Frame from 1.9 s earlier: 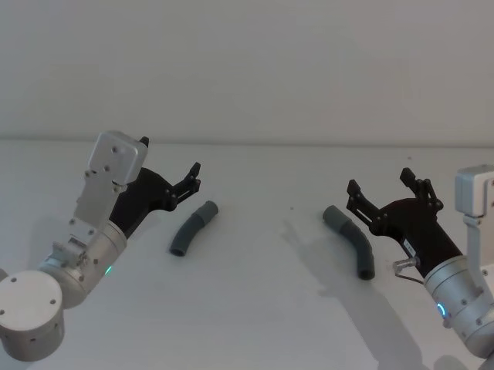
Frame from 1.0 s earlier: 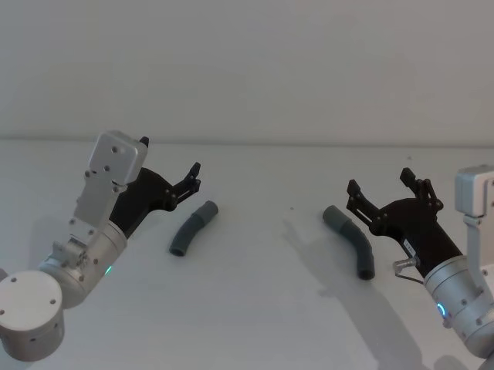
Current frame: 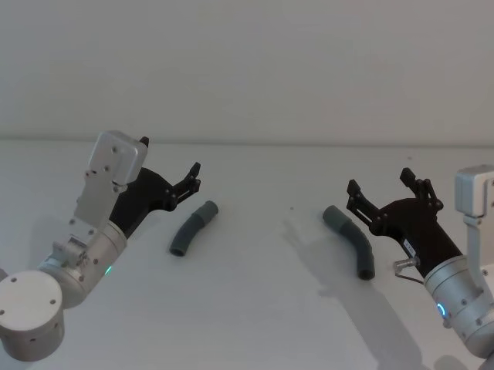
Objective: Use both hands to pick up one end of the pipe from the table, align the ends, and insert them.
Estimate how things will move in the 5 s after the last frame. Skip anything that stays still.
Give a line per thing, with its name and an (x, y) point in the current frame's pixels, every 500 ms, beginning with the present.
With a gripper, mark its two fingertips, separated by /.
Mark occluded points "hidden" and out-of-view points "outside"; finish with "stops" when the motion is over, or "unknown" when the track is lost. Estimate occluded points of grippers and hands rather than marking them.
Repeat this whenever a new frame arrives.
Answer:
robot's left gripper: (148, 140)/(197, 167) (148, 140)/(197, 167) (150, 144)/(198, 172) (158, 163)/(203, 191) (165, 183)/(206, 210) (167, 191)/(206, 218) (169, 199)/(208, 224) (173, 200)/(211, 225) (178, 198)/(215, 223) (182, 199)/(218, 223) (185, 203)/(221, 226)

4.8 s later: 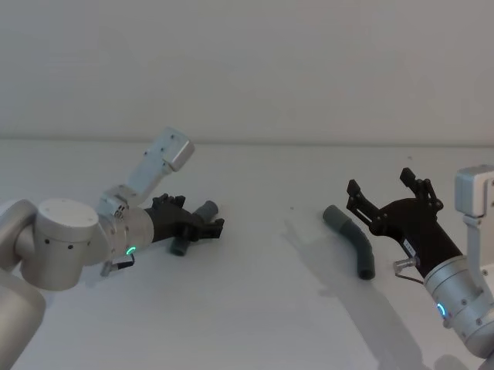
robot's left gripper: (185, 201)/(221, 225) (185, 206)/(221, 229) (185, 210)/(219, 231) (192, 215)/(210, 226) stops
robot's right gripper: (353, 181)/(405, 169) (353, 181)/(405, 169) (353, 181)/(405, 169) (353, 181)/(405, 169) (353, 181)/(405, 169) (353, 181)/(405, 169) (350, 192)/(400, 180) (345, 215)/(392, 202) (336, 227)/(380, 213) (332, 229)/(376, 214) (333, 232)/(376, 218)

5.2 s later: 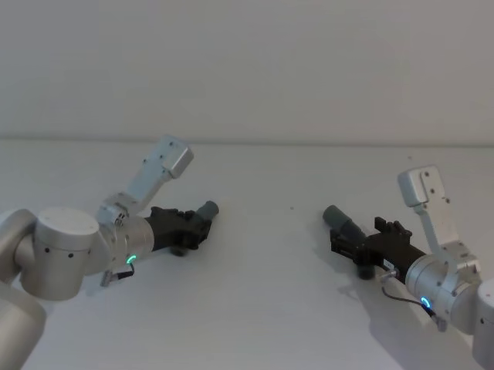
gray hose with white connector: (197, 224) (197, 224) (197, 224) (197, 224) (197, 224) (198, 221) (199, 218) (205, 207) (218, 183) (234, 184) (234, 209)
gray hose with open socket: (353, 237) (353, 237) (353, 237) (352, 237) (352, 237) (351, 235) (351, 233) (350, 224) (349, 204) (347, 224) (345, 243)
robot's left gripper: (194, 217)/(207, 225) (194, 217)/(207, 225) (194, 217)/(207, 225) (194, 217)/(207, 225) (194, 217)/(207, 225) (194, 217)/(207, 225) (194, 217)/(207, 225) (200, 200)/(213, 208) (218, 177)/(229, 189) (235, 179)/(243, 193) (234, 203)/(239, 220)
robot's right gripper: (333, 231)/(376, 218) (334, 233)/(376, 220) (334, 238)/(376, 225) (332, 242)/(374, 228) (338, 241)/(364, 232) (348, 239)/(356, 236) (349, 239)/(356, 237) (348, 219)/(354, 217) (348, 205)/(353, 201) (346, 224)/(351, 219) (345, 245)/(349, 237)

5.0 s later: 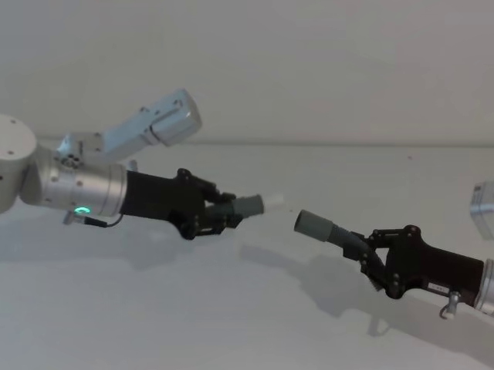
gray hose with white connector: (234, 209) (231, 220) (228, 231) (225, 241) (223, 246) (221, 252) (223, 255) (228, 257) (230, 256) (231, 253) (233, 253)
gray hose with open socket: (345, 243) (342, 255) (338, 268) (336, 278) (335, 275) (334, 273) (335, 271) (336, 270) (340, 267) stops
robot's left gripper: (234, 203)/(239, 220) (218, 224)/(219, 242) (218, 230)/(218, 247) (226, 235)/(225, 253) (225, 242)/(225, 259) (220, 247)/(220, 265) (225, 249)/(224, 266) (228, 252)/(227, 268) (229, 251)/(228, 267) (231, 248)/(230, 264) (234, 248)/(234, 265)
robot's right gripper: (345, 245)/(349, 237) (346, 265)/(348, 257) (340, 280)/(342, 271) (334, 282)/(335, 273) (333, 278)/(335, 270) (334, 274)/(335, 265) (334, 275)/(336, 266) (335, 272)/(337, 264) (341, 269)/(342, 261) stops

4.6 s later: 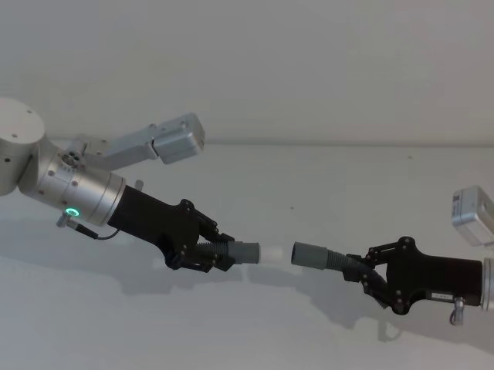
gray hose with open socket: (343, 267) (343, 267) (343, 267) (342, 268) (339, 269) (336, 269) (334, 266) (333, 264) stops
robot's right gripper: (344, 268)/(346, 260) (344, 269)/(345, 261) (343, 269)/(345, 261) (342, 270)/(344, 262) (339, 272)/(340, 264) (334, 271)/(335, 263) (333, 267)/(334, 259) (334, 266)/(336, 258) (335, 268)/(336, 260) (333, 266)/(335, 258) (331, 265)/(332, 258)

